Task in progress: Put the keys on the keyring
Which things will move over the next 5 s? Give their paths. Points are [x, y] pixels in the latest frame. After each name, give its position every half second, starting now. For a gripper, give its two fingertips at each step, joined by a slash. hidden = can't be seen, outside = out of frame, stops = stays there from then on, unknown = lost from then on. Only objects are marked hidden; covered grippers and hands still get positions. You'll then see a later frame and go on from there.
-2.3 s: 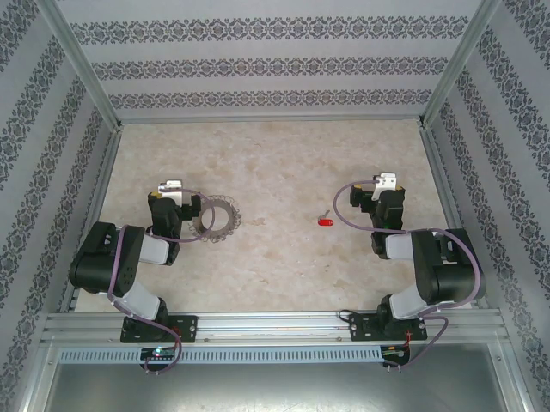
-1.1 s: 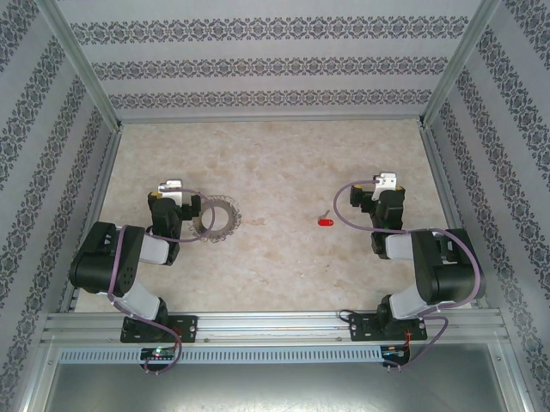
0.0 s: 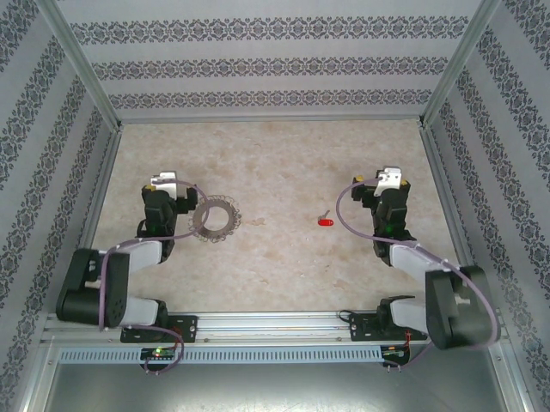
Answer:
metal disc with keyrings: [215, 218] [215, 218] [215, 218] [217, 219] [222, 223] [228, 227] [230, 229] [232, 230] [242, 235] [243, 239] [243, 239]
robot's left gripper: [157, 185]/[188, 185] [173, 183]/[202, 179] [215, 212]/[241, 212] [225, 229]/[246, 230] [232, 239]/[251, 240] [259, 245]/[276, 245] [237, 230]/[261, 235] [231, 244]/[256, 249] [248, 253]/[271, 257] [239, 236]/[261, 237] [230, 229]/[250, 230]
robot's right gripper: [362, 177]/[394, 180] [346, 190]/[378, 191] [315, 220]/[343, 216] [314, 223]/[337, 219] [316, 225]/[338, 220] [320, 230]/[341, 225] [320, 237]/[341, 232] [319, 239]/[340, 234] [318, 239]/[338, 233] [301, 255]/[312, 249] [269, 257]/[274, 254]

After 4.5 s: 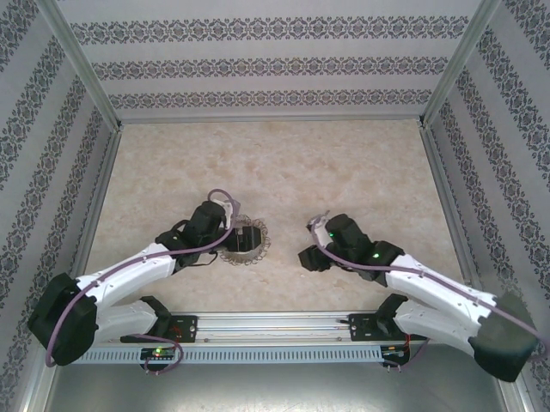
metal disc with keyrings: [243, 239] [243, 239] [243, 239] [243, 239] [243, 239] [242, 239] [242, 240] [242, 240] [244, 241] [254, 264] [271, 263]
robot's left gripper: [239, 235]/[260, 236] [230, 229]/[250, 230] [232, 231]/[251, 233] [232, 231]/[251, 234] [231, 232]/[251, 234] [231, 231]/[251, 233] [230, 229]/[249, 231] [229, 228]/[248, 231] [227, 229]/[245, 232] [242, 232]/[247, 239] [259, 240]/[260, 248]
robot's right gripper: [301, 255]/[311, 249] [269, 257]/[274, 254] [260, 256]/[265, 254] [261, 256]/[267, 253] [258, 254]/[265, 251] [258, 253]/[264, 250] [259, 254]/[264, 251] [260, 253]/[261, 253] [261, 246]/[261, 246] stops

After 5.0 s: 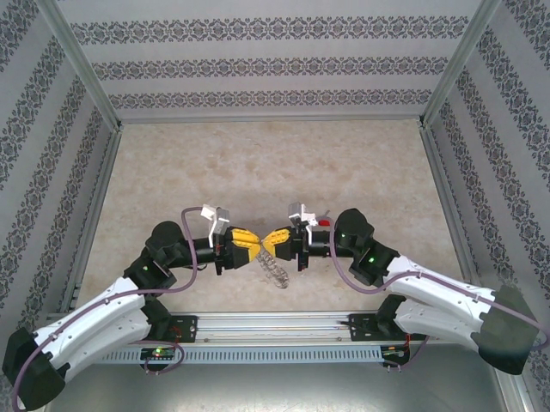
metal disc with keyrings: [271, 263] [265, 261] [266, 261] [268, 262] [260, 262] [267, 262] [268, 270] [265, 273] stops
robot's left gripper: [259, 240]/[260, 248] [262, 245]/[262, 251] [261, 244]/[262, 250] [263, 246]/[263, 246] [261, 247]/[261, 247] [264, 248]/[264, 248] [265, 257]/[265, 257] [265, 260]/[265, 260] [263, 261]/[263, 261] [263, 261]/[263, 261] [262, 257]/[263, 263]
robot's right gripper: [264, 244]/[264, 243] [266, 242]/[266, 241] [265, 243]/[265, 243] [264, 246]/[264, 245] [271, 252]/[271, 246] [277, 261]/[278, 253] [276, 265]/[277, 257] [268, 264]/[269, 257] stops

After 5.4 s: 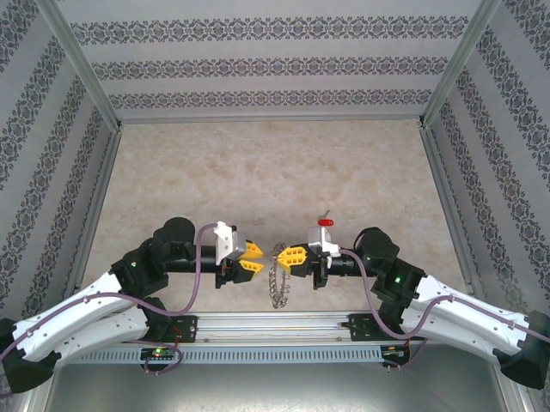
robot's left gripper: [263, 256]/[264, 267] [274, 249]/[275, 258] [277, 250]/[277, 257] [277, 252]/[277, 257] [277, 255]/[277, 256] [274, 258]/[274, 258] [269, 263]/[269, 264] [269, 264]/[269, 264] [270, 265]/[270, 266] stops
robot's right gripper: [278, 261]/[278, 260] [280, 258]/[280, 257] [281, 256]/[281, 255] [282, 256]/[282, 255] [283, 255]/[283, 254] [293, 260]/[297, 247] [280, 267]/[283, 256] [274, 272]/[275, 262] [274, 266]/[274, 265] stops

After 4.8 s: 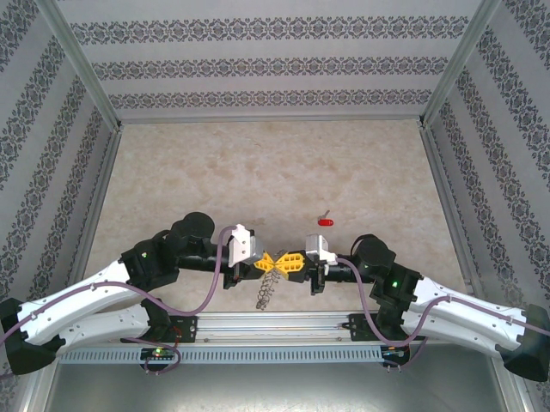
metal disc with keyrings: [271, 280] [269, 277] [265, 272] [260, 270] stops
robot's left gripper: [274, 266]/[274, 267] [269, 265]/[269, 265] [263, 259]/[263, 259] [256, 254]/[256, 254] stops
robot's right gripper: [276, 267]/[276, 266] [277, 280]/[281, 249] [314, 224]/[334, 216] [316, 222]/[333, 219] [310, 219]/[321, 216] [314, 220]/[323, 217] [314, 220]/[321, 218] [313, 221]/[320, 219] [315, 222]/[321, 220] [318, 221]/[319, 221] [304, 221]/[305, 220]

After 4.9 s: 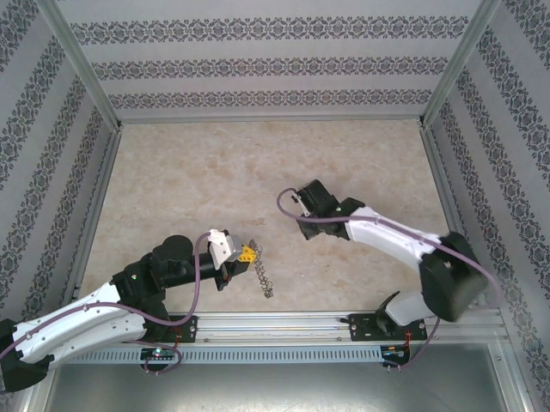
key with red tag: hidden [290, 244] [285, 259] [277, 265] [273, 264] [272, 262] [271, 261] [271, 260] [270, 258] stops
robot's right gripper: [309, 220]/[309, 220] [293, 236]/[293, 236] [288, 257]/[288, 256] [275, 263]/[275, 262] [271, 259]/[271, 259] [269, 259]/[269, 258] [270, 257]/[270, 256] [270, 256]/[270, 255] [270, 252]/[270, 252] stops

